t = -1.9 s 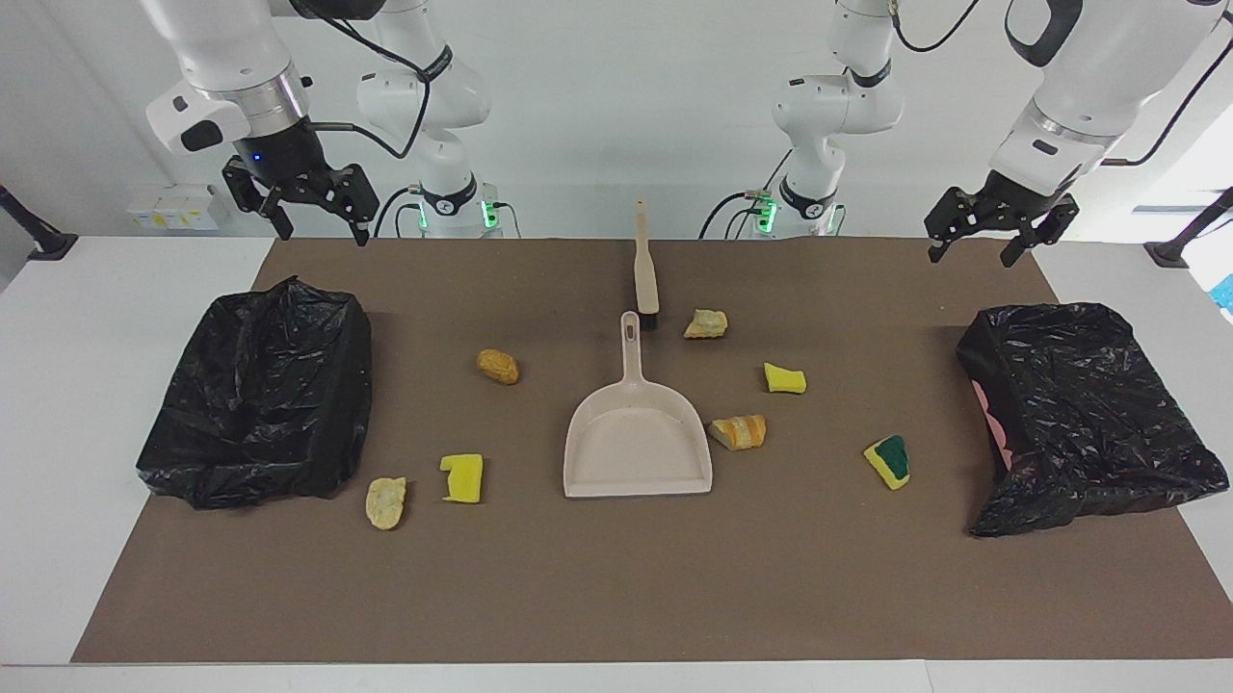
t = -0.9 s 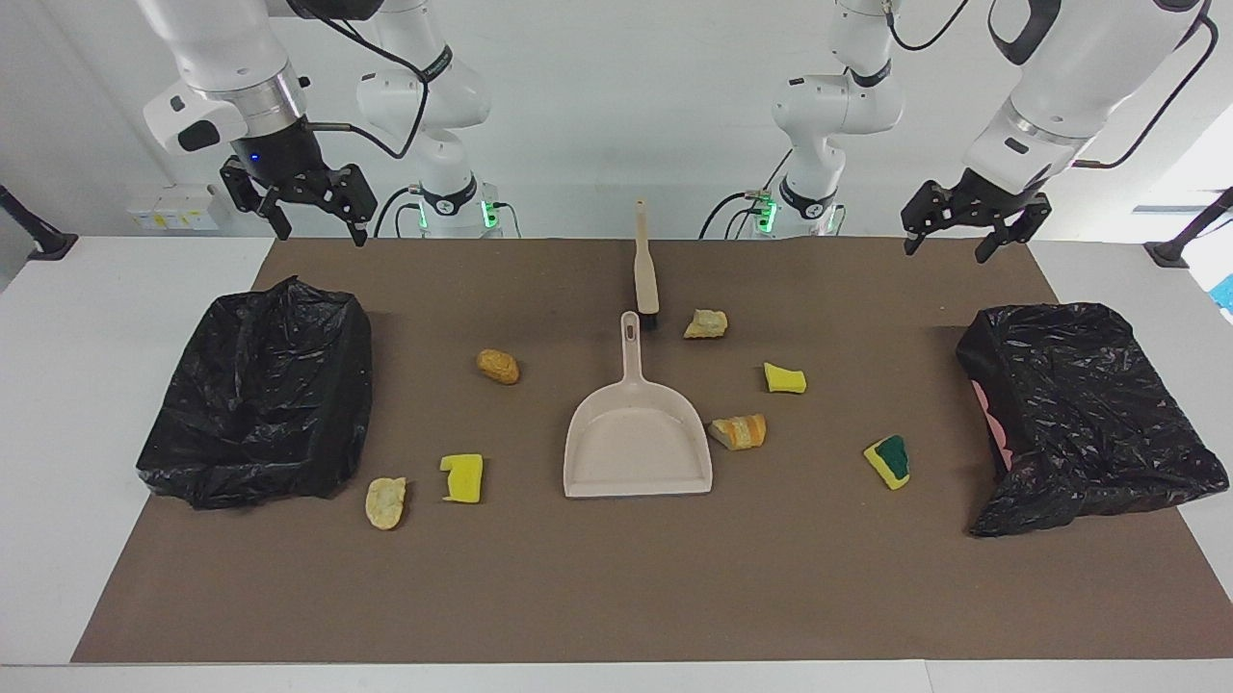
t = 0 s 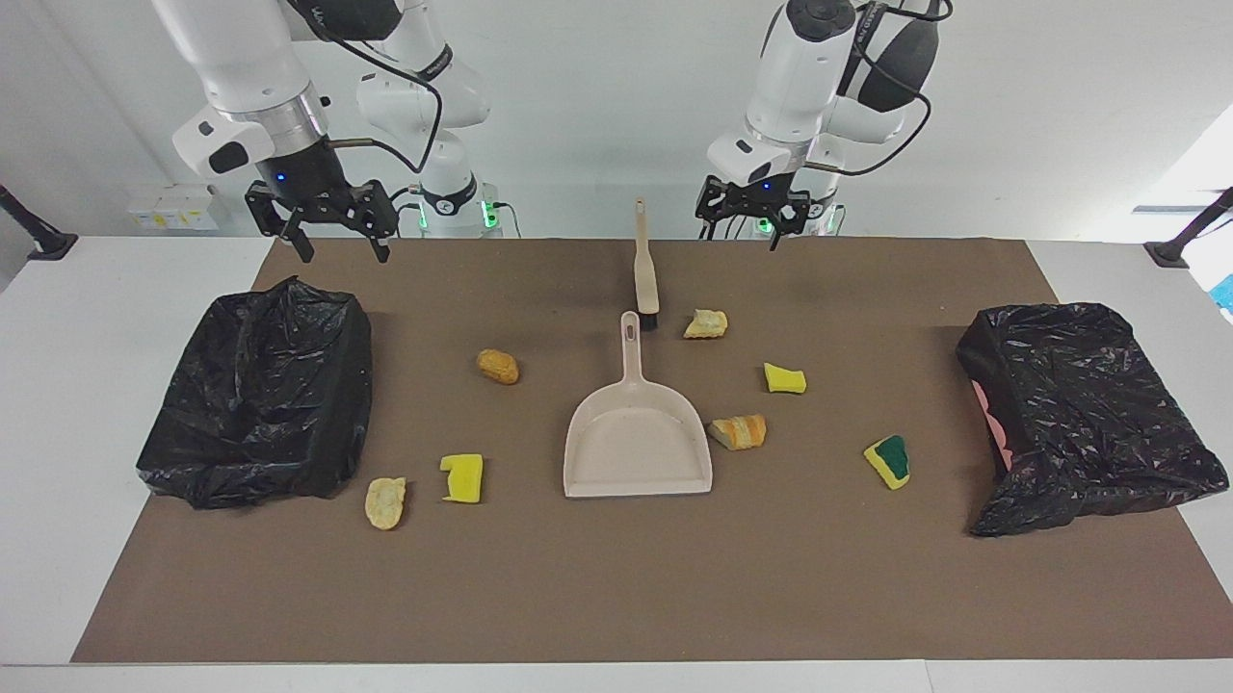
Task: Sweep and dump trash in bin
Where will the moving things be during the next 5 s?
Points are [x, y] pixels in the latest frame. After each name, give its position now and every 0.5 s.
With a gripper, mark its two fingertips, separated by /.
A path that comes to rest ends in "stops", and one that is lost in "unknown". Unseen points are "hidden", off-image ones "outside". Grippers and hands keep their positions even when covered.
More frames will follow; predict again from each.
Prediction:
beige dustpan: [636, 429] [636, 429] [636, 429] [636, 429] [636, 429] [636, 429] [638, 435] [622, 431] [598, 411] [580, 406] [588, 419]
beige hand brush: [645, 270] [645, 270] [645, 270] hidden hidden [657, 268] [683, 276] [738, 307] [825, 358] [911, 403] [922, 437]
robot's left gripper: [712, 237]/[769, 247] [657, 240]/[707, 248] [624, 237]/[668, 245] [617, 231]/[658, 236] [633, 240]/[645, 241] [639, 241]/[651, 242] [666, 231]/[679, 231] [721, 259]/[735, 259] [798, 312]/[813, 312] [892, 350]/[908, 350] [910, 386]/[925, 387]
robot's right gripper: [312, 258]/[382, 259] [421, 311]/[487, 311] [540, 355]/[601, 355] [593, 358]/[649, 356] [612, 350]/[663, 348] [617, 345]/[656, 344] [625, 348]/[642, 347] [553, 355]/[569, 346] [513, 363]/[523, 349] [479, 384]/[483, 368] [494, 415]/[496, 398]

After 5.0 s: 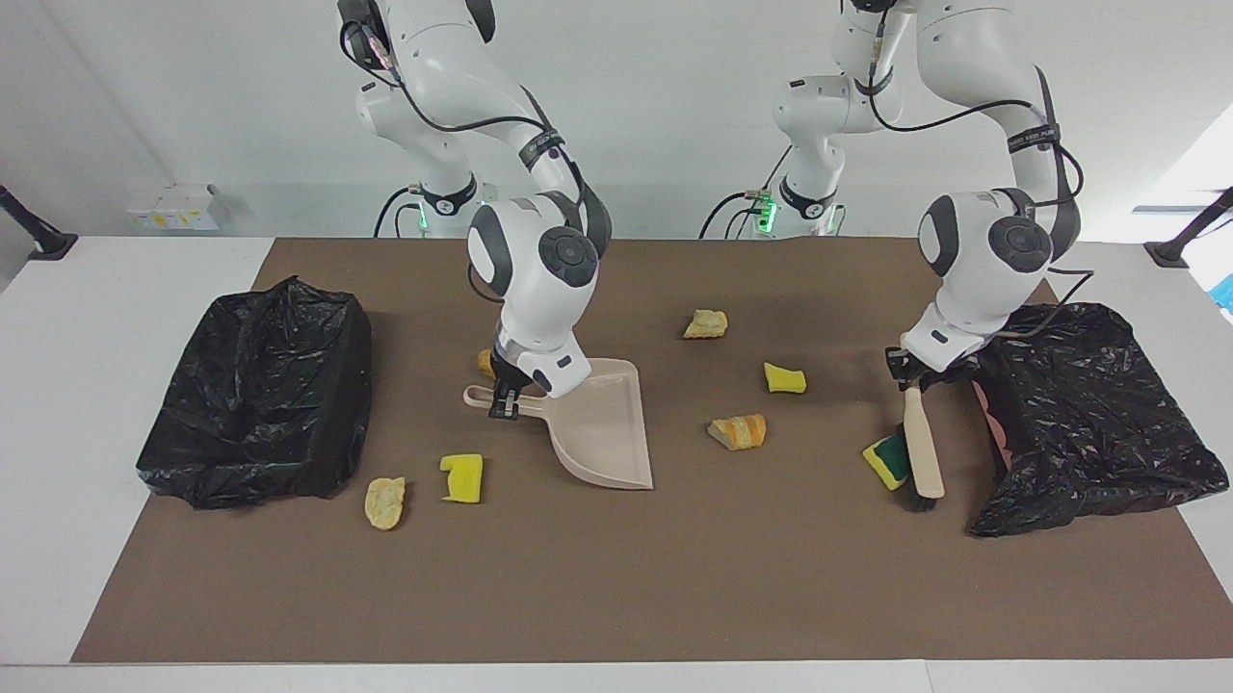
beige dustpan: [589, 420] [595, 421] [597, 422] [597, 422] [597, 420] [593, 411] [594, 381] [598, 369] stops
beige hand brush: [921, 439] [844, 435] [764, 414] [673, 382] [658, 363] [712, 315] [711, 287] [703, 311] [717, 342] [761, 349] [802, 344]
green and yellow sponge: [888, 460] [817, 458] [739, 439] [648, 428] [620, 430] [617, 420] [618, 390] [621, 377] stops
orange striped croissant piece: [738, 431] [738, 431] [706, 416] [639, 385] [613, 384] [617, 376] [622, 349] stops
pale bread chunk: [705, 323] [705, 323] [705, 323] [705, 323] [705, 323] [705, 323] [705, 323] [700, 346] [699, 374] [705, 383] [707, 383]
robot's left gripper: [906, 387]/[922, 388] [826, 385]/[840, 385] [742, 365]/[756, 365] [642, 337]/[655, 337] [634, 326]/[647, 324] [687, 285]/[698, 277] [672, 262]/[678, 251] [655, 297]/[660, 288] [673, 325]/[682, 318] [723, 317]/[734, 311] [784, 304]/[797, 298]
robot's right gripper: [495, 415]/[496, 398] [498, 418]/[500, 401] [501, 419]/[502, 402] [501, 420]/[503, 403] [500, 421]/[502, 404] [501, 409]/[503, 392] [499, 354]/[503, 339] [510, 358]/[511, 343] stops

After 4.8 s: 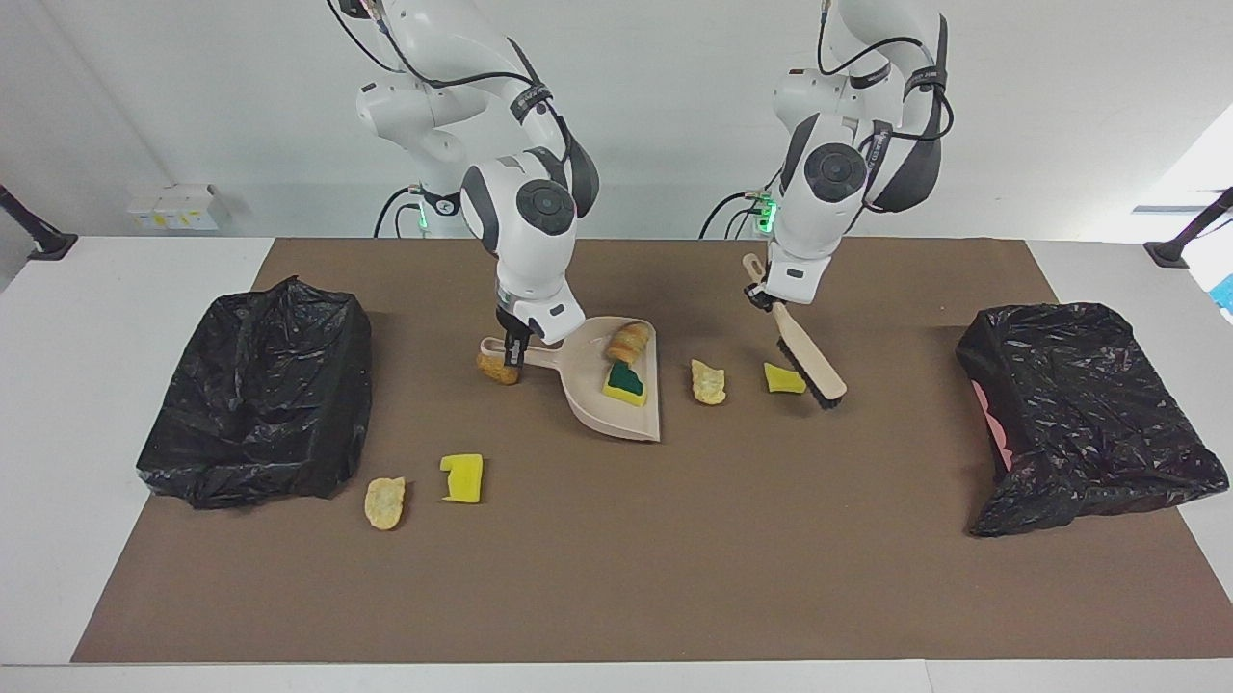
beige dustpan: [601, 373] [605, 373] [607, 373] [607, 373] [605, 375] [593, 389] [528, 384] [414, 355] [306, 336] [240, 330] [210, 332]
beige hand brush: [801, 343] [804, 346] [762, 350] [678, 346] [654, 341] [702, 360] [693, 341] [660, 306] [648, 292] stops
green and yellow sponge: [624, 383] [628, 383] [626, 383] [607, 379] [588, 375] [574, 387] [508, 383] [393, 356] [285, 336] [218, 327] [192, 327]
orange striped croissant piece: [626, 343] [627, 343] [629, 343] [624, 343] [616, 346] [611, 359] [553, 350] [445, 322] [343, 304] [279, 302] [253, 307]
pale bread chunk: [707, 383] [707, 383] [689, 387] [639, 394] [605, 400] [593, 408] [530, 401] [415, 374] [305, 355] [240, 349] [218, 353]
small yellow sponge piece: [784, 379] [782, 379] [740, 380] [657, 378] [622, 383] [618, 422] [553, 423] [432, 392] [320, 368] [261, 364] [242, 370]
robot's left gripper: [766, 309]/[779, 302] [795, 303]/[808, 299] [742, 312]/[754, 309] [651, 302]/[663, 303] [640, 300]/[653, 301] [690, 326]/[703, 325] [682, 306]/[695, 304] [640, 266]/[652, 264] [626, 260]/[642, 259] [643, 286]/[688, 279] [714, 336]/[764, 330]
robot's right gripper: [511, 367]/[514, 351] [516, 369]/[518, 353] [518, 371]/[519, 355] [518, 371]/[519, 356] [516, 373]/[517, 358] [503, 380]/[506, 364] [435, 382]/[440, 365] [307, 353]/[315, 336] [188, 327]/[198, 311] [112, 307]/[123, 290] [71, 290]/[83, 273]

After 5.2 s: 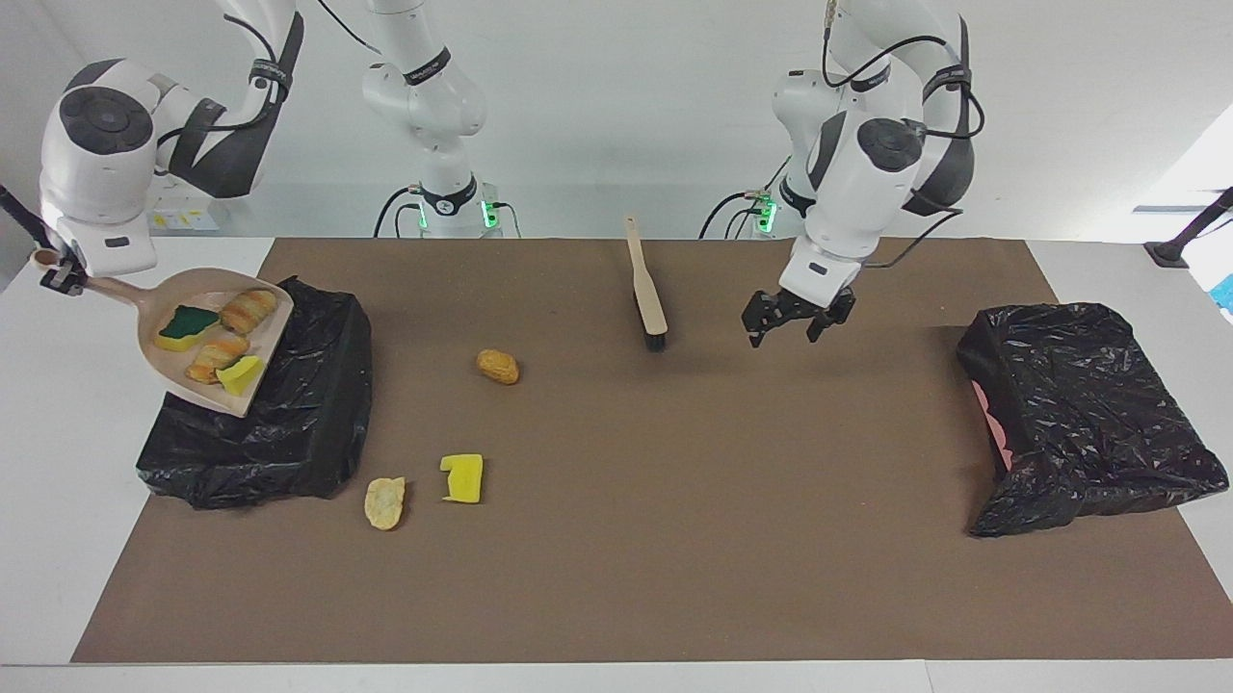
beige dustpan: [202, 333] [211, 331] [201, 322] [236, 321] [313, 363] [420, 420] [523, 470] [606, 500] [650, 507] [664, 506] [671, 501]
green and yellow sponge: [187, 327] [233, 334] [281, 337] hidden hidden [293, 329] stops
orange striped croissant piece: [249, 310] [298, 335] [318, 333] [318, 333] hidden [318, 333] stops
pale bread chunk: [216, 356] [285, 385] [291, 387] [291, 387] hidden [291, 387] stops
small yellow sponge piece: [239, 373] [305, 398] [310, 400] [310, 400] hidden [310, 400] stops
robot's left gripper: [758, 343]/[810, 338] [868, 310]/[927, 312] [910, 288]/[973, 291] [921, 283]/[987, 287] [921, 283]/[987, 286] [923, 283]/[988, 286] stops
robot's right gripper: [72, 288]/[84, 272] [89, 270]/[103, 254] [88, 238]/[103, 223] [96, 219]/[113, 205] [205, 275]/[225, 264] [342, 319]/[364, 311] [484, 366]/[506, 363] [599, 394]/[619, 394] [647, 406]/[666, 407] [654, 405]/[673, 405] [660, 401]/[681, 400]

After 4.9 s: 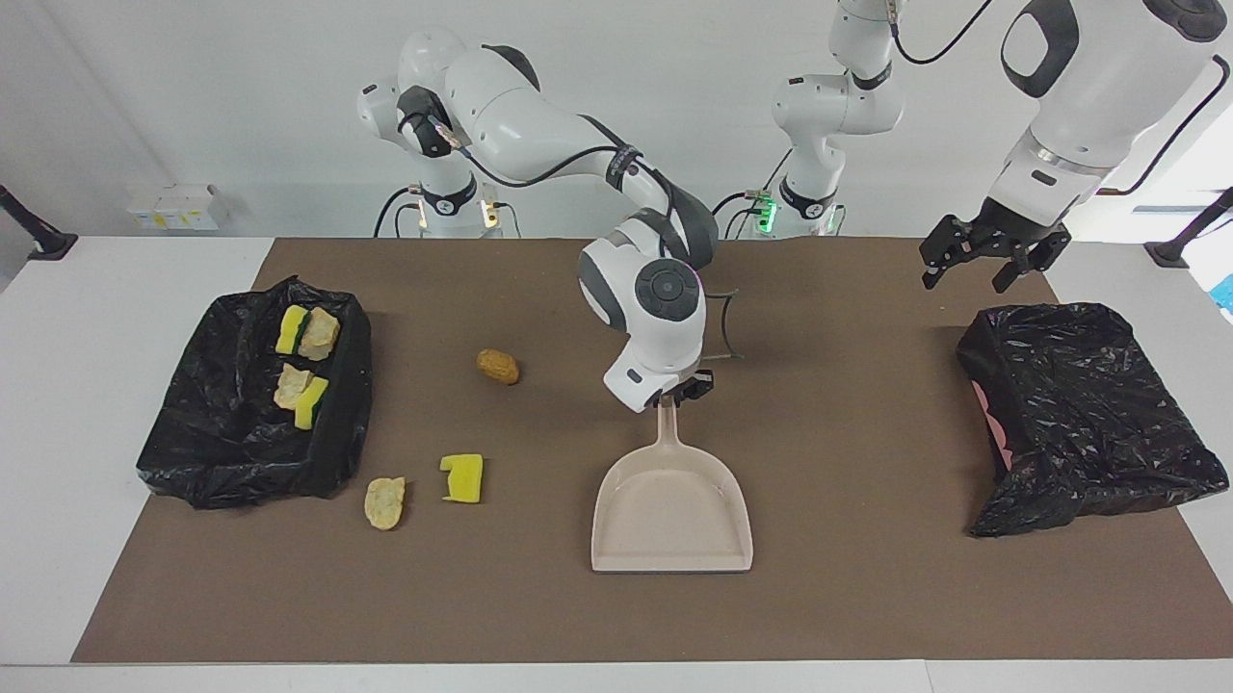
beige hand brush: hidden hidden [645, 289] [645, 289] [645, 289] [645, 289] [644, 289] [637, 288] [590, 286] [480, 335] [395, 421]
robot's left gripper: [932, 283]/[997, 286] [931, 283]/[997, 286] [910, 293]/[976, 297] [814, 334]/[880, 345] [722, 372]/[783, 386] [675, 391]/[732, 401] [645, 403]/[698, 408] [658, 410]/[685, 411] [669, 411]/[687, 412] [686, 406]/[693, 406] [677, 406]/[701, 406]
robot's right gripper: [658, 403]/[676, 403] [652, 383]/[696, 382] [624, 305]/[677, 302] [606, 260]/[660, 256] [608, 244]/[656, 238] [610, 244]/[652, 236] [621, 243]/[639, 240] [625, 241]/[637, 239] [584, 235]/[597, 235] [487, 277]/[501, 280] [402, 349]/[419, 352]

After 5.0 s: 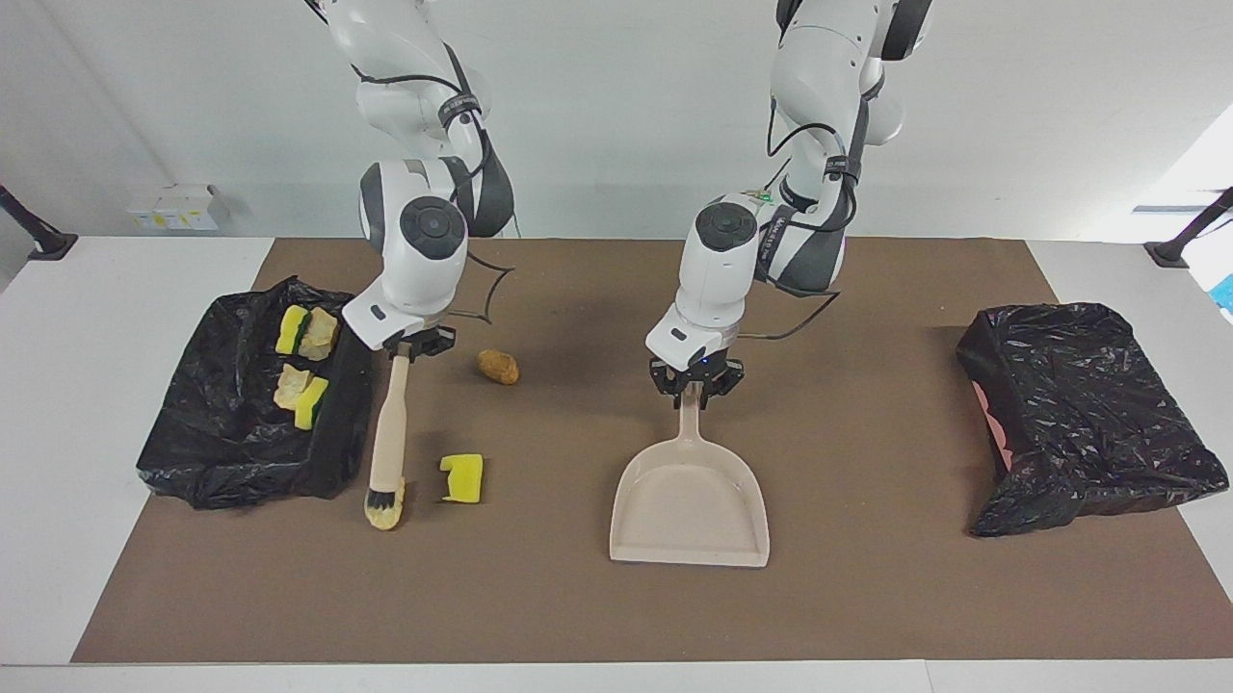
beige dustpan: [690, 495] [690, 495] [692, 493] [696, 478] [679, 422] [670, 408] [654, 403] [651, 398] [647, 386] [641, 378] [640, 373]
beige hand brush: [389, 427] [360, 461] [367, 466] [450, 440] [508, 425] [552, 405] [619, 365] [570, 351] [490, 358] [450, 344] [466, 343]
notched yellow sponge piece: [462, 477] [462, 477] [466, 476] [493, 469] [552, 452] [596, 429] [664, 383] [665, 379] [662, 371] [653, 365] [651, 360]
pale oval bread piece: [385, 502] [385, 502] [391, 498] [468, 469] [528, 449] [573, 426] [642, 381] [640, 385] [637, 373] [629, 367] [626, 362]
robot's left gripper: [677, 406]/[701, 406] [677, 405]/[699, 405] [680, 405]/[699, 405] [731, 387]/[749, 394] [751, 357]/[761, 372] [747, 358]/[756, 373] [732, 359]/[739, 374] [728, 359]/[734, 374] [727, 359]/[731, 374] [718, 353]/[720, 368] [715, 347]/[719, 361]
robot's right gripper: [397, 353]/[413, 356] [359, 387]/[376, 389] [361, 391]/[377, 392] [438, 371]/[453, 370] [488, 359]/[503, 357] [528, 340]/[542, 337] [581, 308]/[594, 303] [540, 288]/[554, 284] [490, 296]/[504, 297] [451, 279]/[465, 281] [484, 284]/[498, 284]

